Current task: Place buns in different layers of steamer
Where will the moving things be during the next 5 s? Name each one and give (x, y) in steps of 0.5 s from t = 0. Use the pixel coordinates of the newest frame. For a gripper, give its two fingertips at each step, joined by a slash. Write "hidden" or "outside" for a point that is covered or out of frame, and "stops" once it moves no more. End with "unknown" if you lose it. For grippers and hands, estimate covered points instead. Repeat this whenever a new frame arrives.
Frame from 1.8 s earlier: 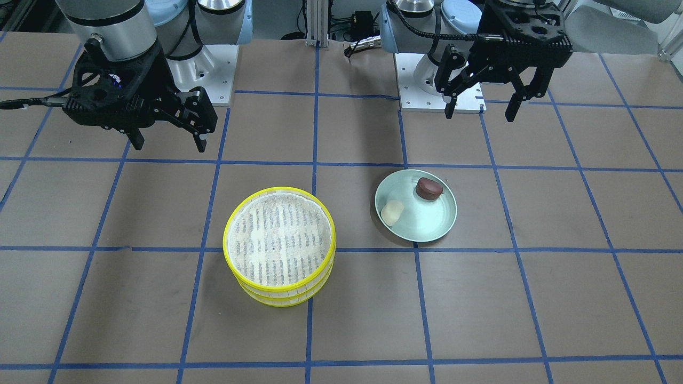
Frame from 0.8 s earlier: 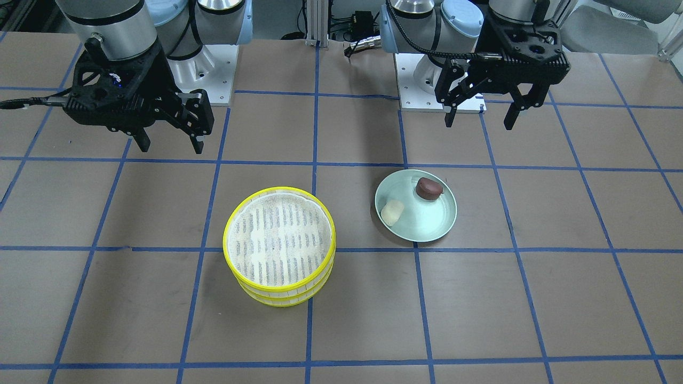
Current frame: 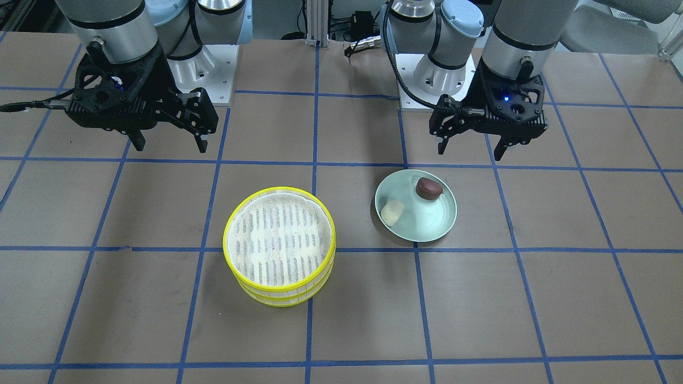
white bun: (392, 212) (392, 212) (392, 212) (392, 212) (392, 212) (392, 212) (392, 212) (392, 212) (389, 213) (385, 214) (361, 222)
yellow-rimmed steamer layer: (280, 241) (280, 241) (280, 241) (280, 241) (280, 241) (279, 241) (278, 240) (277, 239) (246, 228) (201, 211) (167, 199)
robot's left gripper: (493, 157)/(442, 152) (463, 172)/(419, 163) (447, 181)/(406, 173) (435, 195)/(398, 187) (422, 211)/(387, 202) (412, 212)/(380, 204) (409, 212)/(378, 204) (397, 212)/(390, 210) (401, 210)/(397, 209) (403, 202)/(399, 201) (367, 214)/(363, 213)
robot's right gripper: (205, 148)/(148, 147) (205, 148)/(148, 147) (204, 148)/(147, 146) (203, 148)/(147, 146) (207, 154)/(154, 153) (225, 199)/(178, 196) (242, 225)/(200, 223) (234, 232)/(217, 232) (224, 231)/(220, 231) (172, 208)/(167, 208) (95, 193)/(91, 192)

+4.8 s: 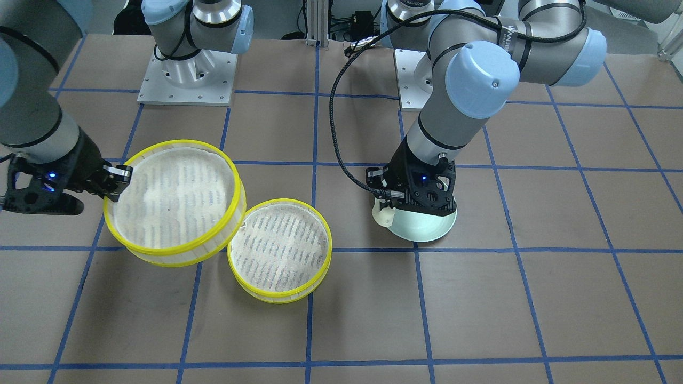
white bun: (383, 214) (331, 233) (294, 250) (287, 260) (281, 271) (276, 279) hidden hidden hidden hidden hidden
yellow-rimmed steamer layer: (175, 202) (156, 196) (145, 194) (152, 200) (158, 206) (177, 214) (243, 235) (267, 237) (273, 235) stops
robot's left gripper: (386, 207)/(383, 207) (338, 225)/(335, 224) (293, 241)/(290, 240) (294, 242)/(270, 235) (334, 243)/(291, 234) (401, 224)/(357, 225) (448, 203)/(405, 210) (454, 196)/(415, 203) (445, 193)/(409, 199) (446, 193)/(410, 198) (449, 189)/(413, 193)
robot's right gripper: (120, 196)/(115, 196) (86, 190)/(82, 190) (86, 187)/(81, 187) (86, 187)/(81, 187) (89, 188)/(84, 188) (122, 205)/(118, 205) (194, 223)/(190, 222) (219, 223)/(215, 223) (223, 222)/(219, 221) (232, 218)/(228, 218) (226, 221)/(222, 220)

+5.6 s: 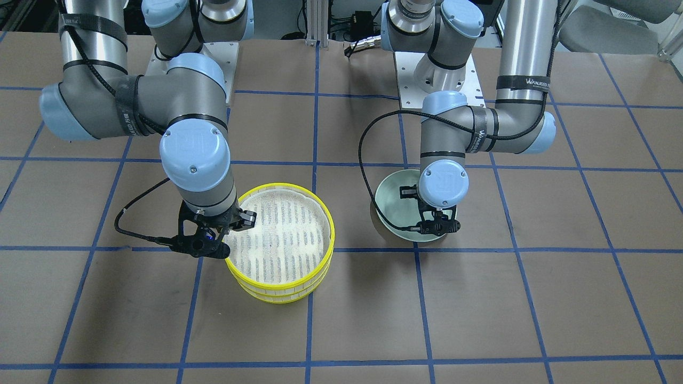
brown bun: hidden hidden hidden hidden hidden hidden (335, 205) (298, 212) (272, 220) (251, 228) (244, 230)
robot's left gripper: (446, 189)/(413, 192) (431, 194)/(419, 195) (430, 201)/(426, 201) (442, 205)/(439, 205) (442, 201)/(438, 201) (391, 207)/(388, 207) (340, 207)/(337, 207) (299, 210)/(295, 210) (305, 216)/(280, 214) (360, 212)/(315, 209) (427, 172)/(379, 172)
robot's right gripper: (228, 227)/(224, 226) (229, 227)/(225, 227) (230, 226)/(226, 225) (236, 226)/(214, 223) (236, 196)/(185, 193) (225, 148)/(169, 146) (207, 137)/(150, 134) stops

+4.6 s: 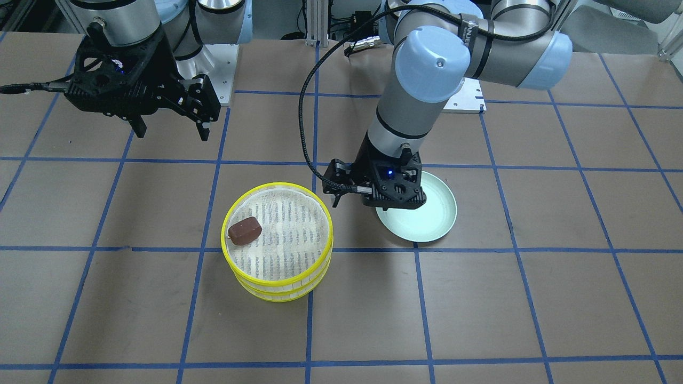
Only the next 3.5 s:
robot's left gripper: (381, 206)/(336, 203) (442, 156)/(392, 157) (470, 127)/(417, 127) (495, 126)/(442, 127) (504, 123)/(451, 125) stops

